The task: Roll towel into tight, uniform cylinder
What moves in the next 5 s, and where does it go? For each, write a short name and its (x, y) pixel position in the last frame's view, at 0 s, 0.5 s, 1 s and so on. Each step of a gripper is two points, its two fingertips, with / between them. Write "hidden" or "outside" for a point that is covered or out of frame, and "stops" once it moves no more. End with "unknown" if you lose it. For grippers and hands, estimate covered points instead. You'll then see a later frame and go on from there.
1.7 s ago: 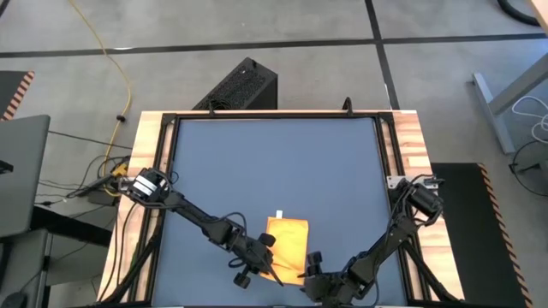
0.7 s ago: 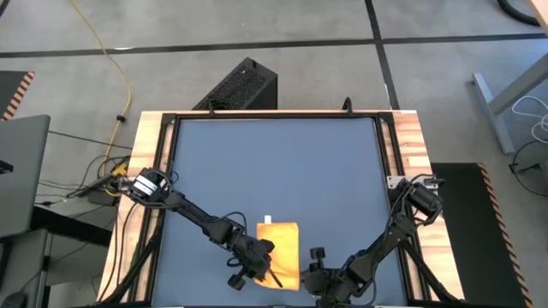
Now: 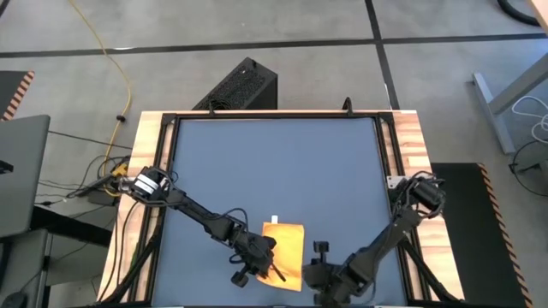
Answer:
orange towel: (281, 256) (287, 247) (292, 240) (292, 240) (292, 240) (292, 240) (291, 241) stops
robot's left gripper: (267, 278)/(267, 278) (272, 270)/(272, 270) (274, 267)/(274, 267) (275, 266)/(275, 266) (275, 266)/(275, 266) (274, 267)/(274, 267) (274, 268)/(274, 268) stops
robot's right gripper: (302, 270)/(302, 267) (296, 242)/(296, 242) (307, 228)/(307, 227) (308, 228)/(309, 223) (310, 254)/(311, 244) (311, 278)/(310, 268) (305, 287)/(303, 278) (303, 281)/(300, 267) (303, 280)/(302, 267) (303, 278)/(303, 266) (304, 275)/(304, 274)

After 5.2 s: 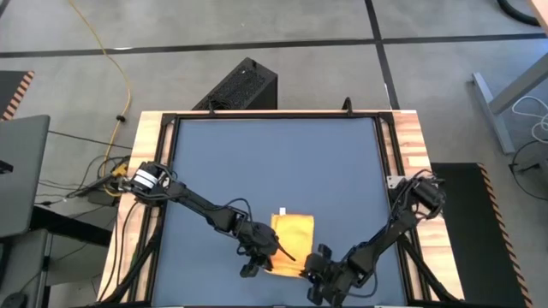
robot's left gripper: (269, 271)/(269, 271) (265, 264)/(265, 264) (266, 248)/(266, 251) (276, 247)/(274, 250) (289, 254)/(287, 257) (283, 253)/(282, 256) stops
robot's right gripper: (304, 278)/(304, 277) (306, 269)/(306, 268) (308, 262)/(308, 261) (307, 258)/(307, 258) (305, 253)/(305, 252) (304, 256)/(307, 252) (306, 250)/(311, 243) (302, 266)/(303, 255) (306, 280)/(303, 270) (305, 276)/(304, 269) (308, 275)/(306, 263)

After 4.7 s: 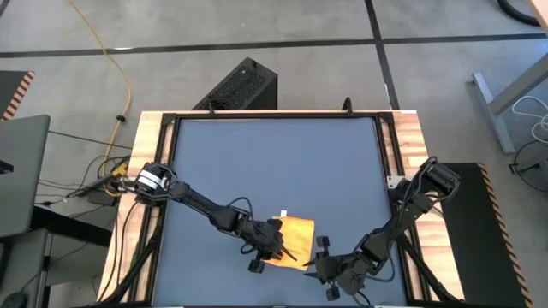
robot's left gripper: (282, 255)/(281, 258) (282, 255)/(281, 258) (282, 255)/(281, 258) (281, 259)/(279, 262) (281, 259)/(280, 262) (285, 252)/(284, 255) (289, 251)/(288, 254) (290, 260)/(290, 260) (288, 251)/(288, 251) stops
robot's right gripper: (305, 275)/(303, 267) (306, 271)/(304, 257) (302, 274)/(300, 261) (301, 267)/(301, 266) (305, 268)/(305, 267) (310, 260)/(310, 259) (310, 256)/(311, 256) (310, 256)/(311, 255) (310, 256)/(311, 255) (308, 258)/(311, 256) (315, 262)/(318, 254)

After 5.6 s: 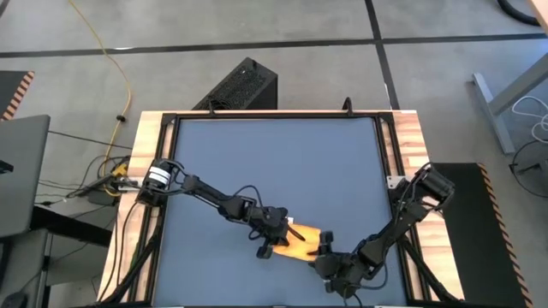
robot's left gripper: (285, 244)/(285, 244) (285, 240)/(285, 240) (284, 239)/(284, 239) (280, 243)/(280, 243) (280, 225)/(280, 225) (289, 233)/(289, 233) (287, 234)/(287, 234) (287, 234)/(287, 234) (282, 233)/(282, 233) (283, 227)/(283, 227) (294, 225)/(293, 227)
robot's right gripper: (308, 265)/(307, 255) (307, 252)/(308, 249) (304, 251)/(304, 251) (311, 242)/(312, 241) (309, 233)/(310, 232) (309, 233)/(310, 232) (312, 228)/(314, 225) (312, 234)/(314, 230) stops

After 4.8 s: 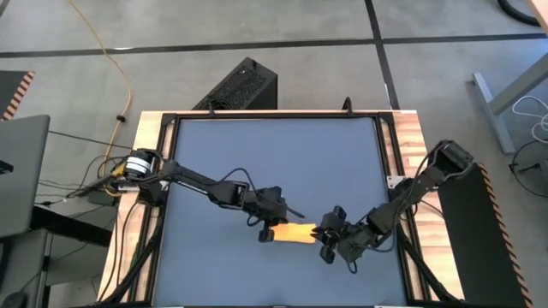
orange towel: (293, 233) (293, 233) (293, 234) (287, 232) (264, 219) (231, 198) (211, 190) stops
robot's left gripper: (287, 223)/(287, 223) (299, 219)/(298, 227) (299, 223)/(299, 233) (289, 235)/(289, 236) (272, 219)/(272, 219) (233, 193)/(233, 193) (212, 186)/(213, 186) (206, 184)/(210, 183) (200, 176)/(207, 177) (208, 167)/(214, 170) (200, 180)/(206, 183)
robot's right gripper: (310, 235)/(312, 231) (313, 238)/(315, 233) (313, 238)/(315, 233) (315, 241)/(317, 236) (315, 241)/(317, 236) (313, 234)/(314, 229) (309, 229)/(311, 225) (308, 230)/(309, 225) (307, 229)/(308, 224) (300, 222)/(302, 217) (299, 222)/(301, 218)

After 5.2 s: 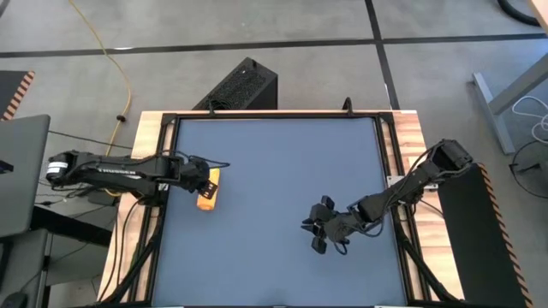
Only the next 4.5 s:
orange towel: (208, 188) (209, 188) (208, 200) (206, 228) (207, 243) stops
robot's left gripper: (203, 182)/(209, 185) (206, 186)/(212, 190) (212, 194)/(212, 194) (210, 228)/(210, 228) (208, 246)/(208, 247) (209, 237)/(214, 242) (211, 221)/(216, 226) (230, 187)/(233, 193) (226, 171)/(226, 171) (220, 174)/(220, 174)
robot's right gripper: (301, 227)/(302, 222) (303, 232)/(305, 227) (305, 235)/(306, 230) (307, 238)/(308, 233) (308, 240)/(309, 235) (308, 241)/(309, 236) (308, 240)/(309, 235) (308, 218)/(308, 215) (327, 179)/(327, 179) (333, 177)/(333, 177)

